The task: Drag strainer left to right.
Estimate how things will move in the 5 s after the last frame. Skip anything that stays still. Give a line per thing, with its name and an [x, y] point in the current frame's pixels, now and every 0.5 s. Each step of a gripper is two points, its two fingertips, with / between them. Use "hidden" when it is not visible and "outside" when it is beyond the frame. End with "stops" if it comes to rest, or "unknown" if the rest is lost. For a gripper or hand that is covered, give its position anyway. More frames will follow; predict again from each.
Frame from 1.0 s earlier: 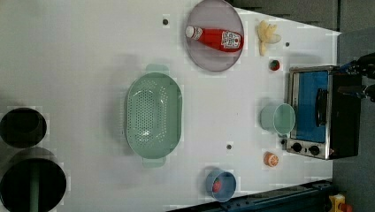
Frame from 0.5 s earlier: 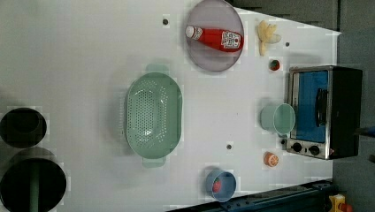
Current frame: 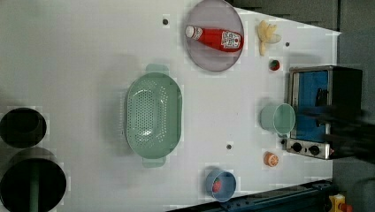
green oval strainer: [154, 116] [154, 116] [154, 116] [154, 116] [160, 117] [174, 120] [195, 117] [217, 112] [237, 113] [249, 114] [252, 114]
black robot gripper: [299, 111]/[324, 138] [182, 126]/[202, 153] [158, 124]/[168, 155] [156, 115]/[162, 143] [168, 105]/[171, 132] [177, 108]/[180, 135] [197, 104]/[199, 130] [221, 101]/[222, 125] [241, 102]/[241, 125] [252, 103]/[253, 126] [254, 104]/[258, 126]

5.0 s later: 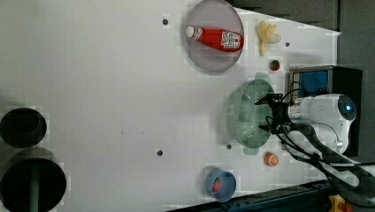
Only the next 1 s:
black robot gripper: [254, 104]/[258, 127] [295, 106]/[301, 130] [335, 108]/[345, 134]

